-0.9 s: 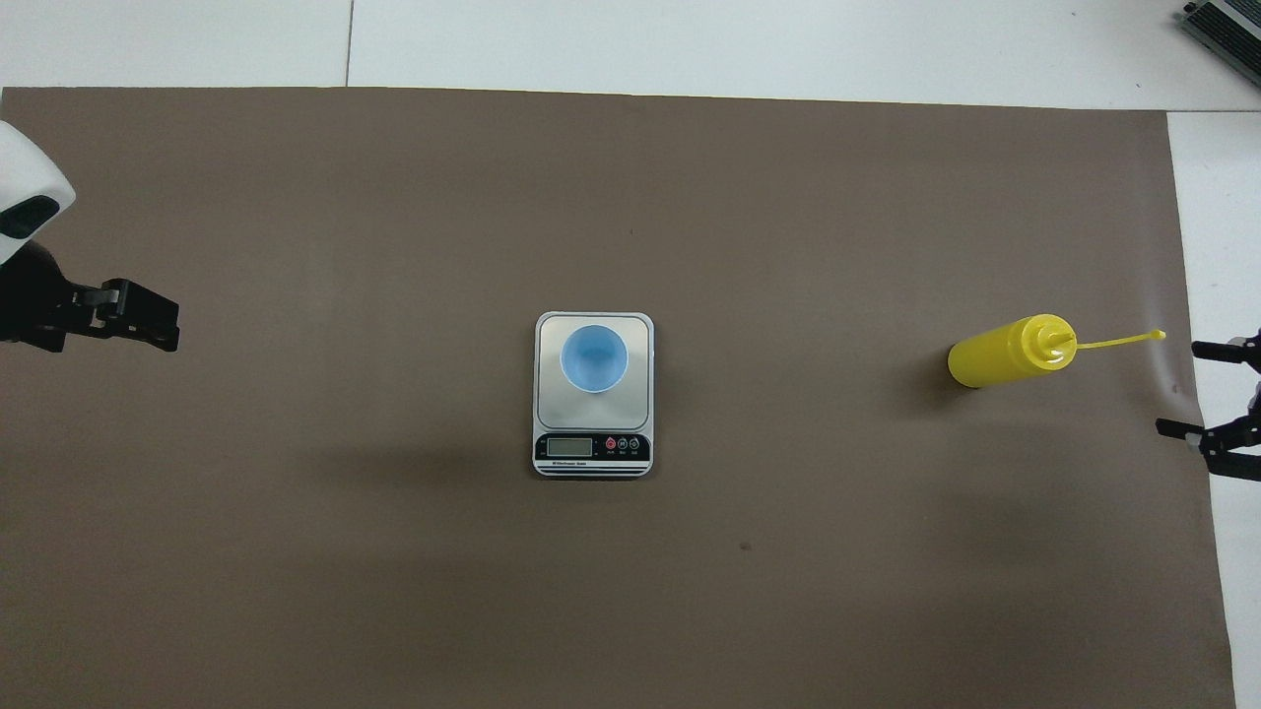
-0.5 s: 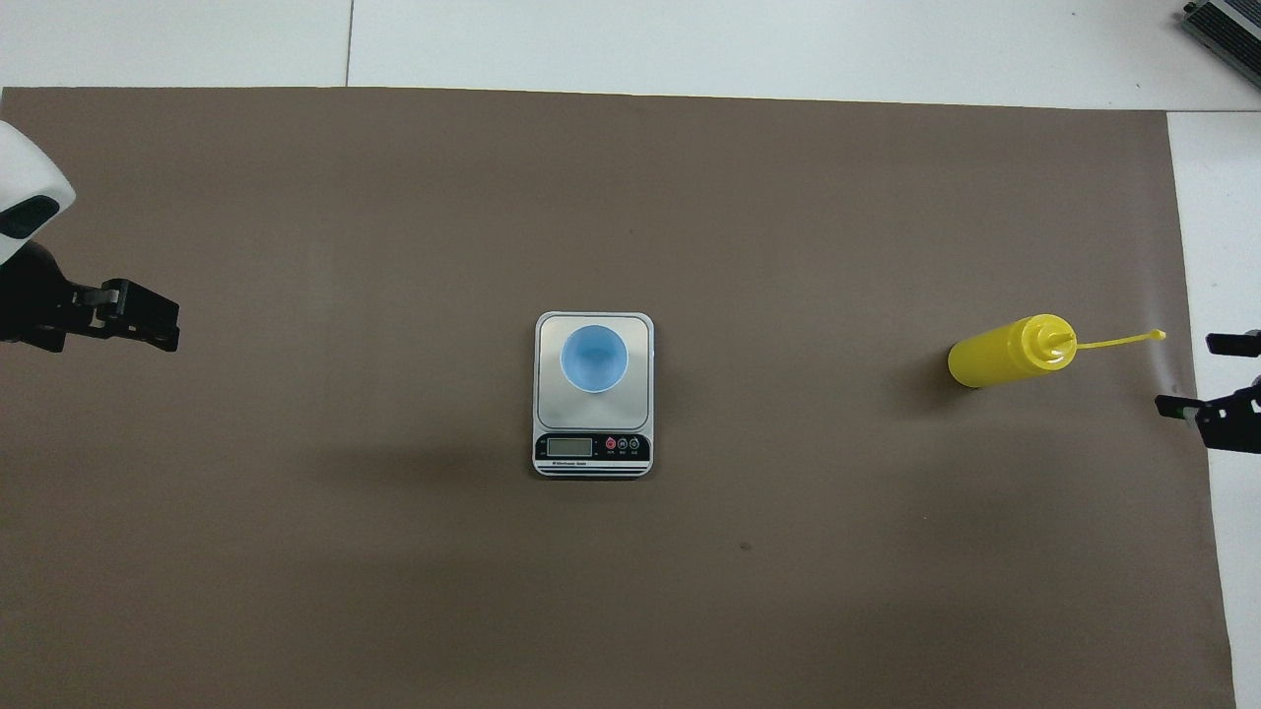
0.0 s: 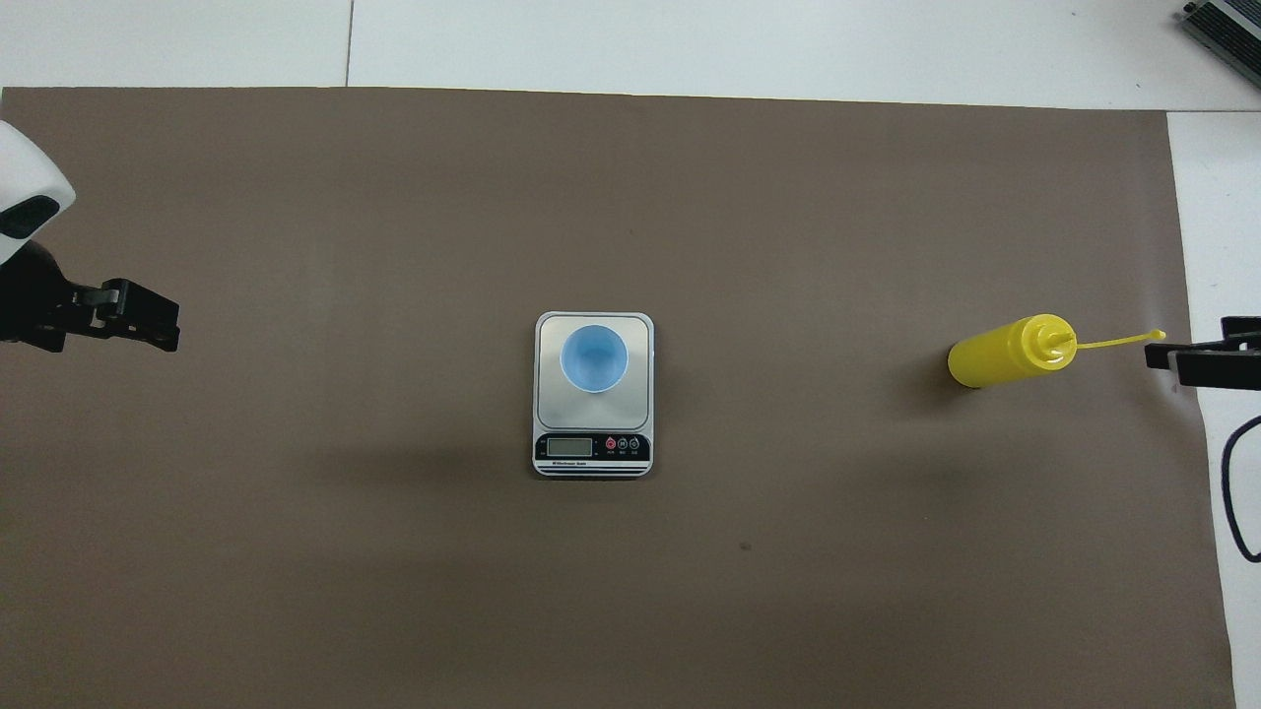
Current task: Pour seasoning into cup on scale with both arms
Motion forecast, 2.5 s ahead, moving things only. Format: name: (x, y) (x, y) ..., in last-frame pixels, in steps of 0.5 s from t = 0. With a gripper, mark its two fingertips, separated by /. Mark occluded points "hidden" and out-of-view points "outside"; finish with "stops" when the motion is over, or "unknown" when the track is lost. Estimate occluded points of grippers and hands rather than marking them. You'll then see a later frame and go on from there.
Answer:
robot's right gripper: (1226, 326)/(1153, 352) (1210, 306)/(1114, 306) (1228, 304)/(1115, 297) (1255, 304)/(1139, 294) (1229, 321)/(1117, 310) (1214, 356)/(1104, 345)

